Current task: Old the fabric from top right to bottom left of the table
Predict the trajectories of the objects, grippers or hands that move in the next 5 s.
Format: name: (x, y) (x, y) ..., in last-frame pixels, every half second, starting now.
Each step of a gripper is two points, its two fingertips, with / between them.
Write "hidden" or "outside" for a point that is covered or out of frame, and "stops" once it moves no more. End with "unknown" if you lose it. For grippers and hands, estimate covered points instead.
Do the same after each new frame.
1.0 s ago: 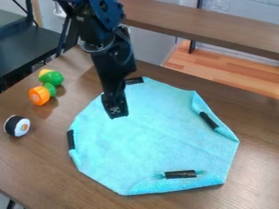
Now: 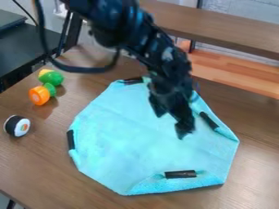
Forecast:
turquoise cloth: (151, 137) (151, 137) (151, 137) (151, 137) (151, 137) (151, 137) (152, 137) (152, 137) (152, 137) (149, 137) (141, 140)
black robot gripper: (160, 116)/(181, 139) (186, 113)/(216, 129) (194, 112)/(228, 119) (199, 116)/(232, 118) (203, 120)/(236, 114) (205, 122)/(234, 114) (208, 124)/(226, 119) (210, 126)/(219, 124) (211, 123)/(217, 121) (196, 116)/(203, 115) (155, 120)/(162, 118)

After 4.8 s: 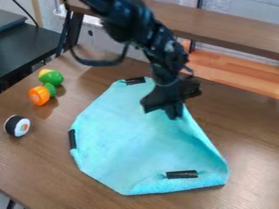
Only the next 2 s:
turquoise cloth: (143, 139) (136, 140) (127, 140) (113, 141) (108, 144)
black robot gripper: (173, 119)/(180, 117) (130, 121)/(137, 119) (93, 121)/(101, 120) (63, 121)/(72, 120) (44, 116)/(67, 116)

